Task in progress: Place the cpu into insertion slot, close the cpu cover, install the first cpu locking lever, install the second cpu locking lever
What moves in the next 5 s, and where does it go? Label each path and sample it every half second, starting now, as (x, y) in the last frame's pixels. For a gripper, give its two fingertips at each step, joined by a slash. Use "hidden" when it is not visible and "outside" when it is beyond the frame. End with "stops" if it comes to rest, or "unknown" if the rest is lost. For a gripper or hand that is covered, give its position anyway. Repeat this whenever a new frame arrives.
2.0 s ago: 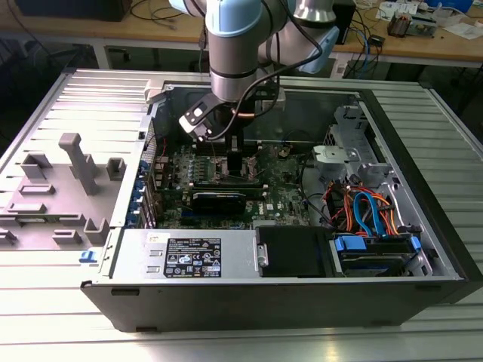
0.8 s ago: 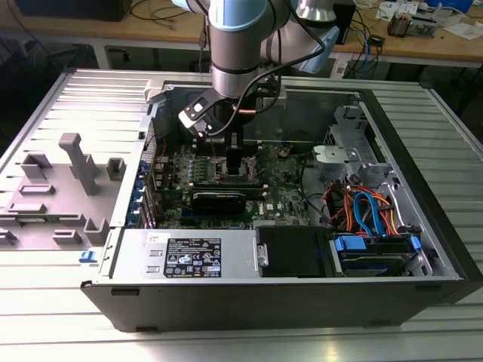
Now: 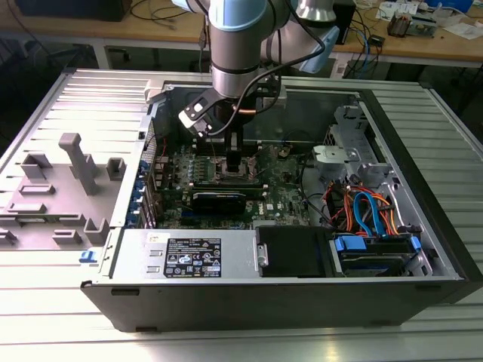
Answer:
gripper: (232, 171)/(232, 157) (232, 168)/(232, 161) (232, 164)/(232, 164) (232, 163)/(232, 163) (232, 163)/(232, 163) (232, 163)/(232, 163) (233, 163)/(233, 163) (235, 163)/(235, 163) stops

